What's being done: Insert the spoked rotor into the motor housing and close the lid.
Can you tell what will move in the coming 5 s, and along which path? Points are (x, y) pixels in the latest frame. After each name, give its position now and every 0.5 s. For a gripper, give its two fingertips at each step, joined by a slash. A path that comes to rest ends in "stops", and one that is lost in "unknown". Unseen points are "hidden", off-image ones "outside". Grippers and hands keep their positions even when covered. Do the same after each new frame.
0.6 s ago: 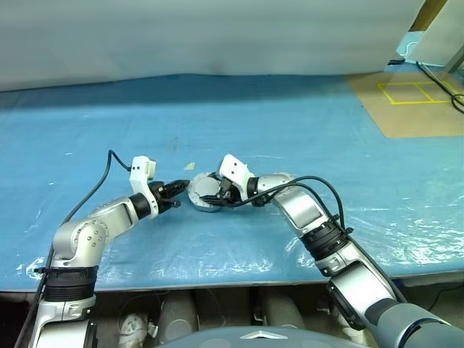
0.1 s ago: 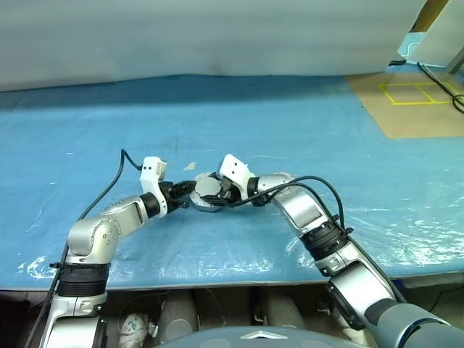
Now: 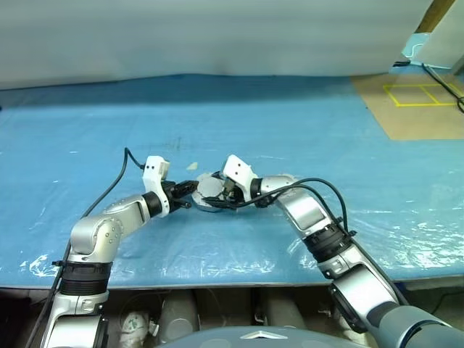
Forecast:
round grey motor housing with lid: (210, 192) (211, 193) (213, 193) (213, 194) (216, 192) (217, 182) (209, 164) (201, 146) (195, 141) (192, 145) (186, 156)
left gripper: (199, 182)/(196, 186) (199, 182)/(197, 186) (200, 183)/(198, 186) (201, 184)/(198, 187) (196, 177)/(194, 180) (191, 164)/(190, 170) (193, 158)/(197, 170) (195, 153)/(203, 170) (195, 138)/(205, 162) (195, 134)/(201, 155) (189, 144)/(192, 160)
right gripper: (202, 199)/(212, 175) (208, 194)/(215, 184) (214, 188)/(218, 192) (221, 191)/(223, 199) (227, 190)/(229, 198) (228, 181)/(229, 189) (220, 164)/(222, 171) (213, 146)/(215, 154) (204, 145)/(208, 152) (201, 151)/(204, 158) (218, 174)/(230, 175)

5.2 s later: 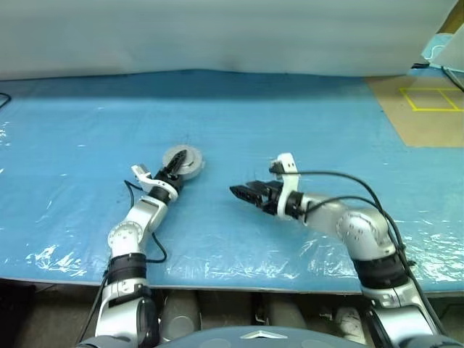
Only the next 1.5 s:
round grey motor housing with lid: (183, 162) (179, 133) (186, 135) (162, 150)
left gripper: (186, 150)/(188, 165) (183, 120)/(185, 133) (191, 125)/(190, 138) (160, 141)/(160, 153)
right gripper: (230, 188)/(246, 183) (233, 193)/(255, 182) (252, 200)/(276, 190) (247, 197)/(272, 187)

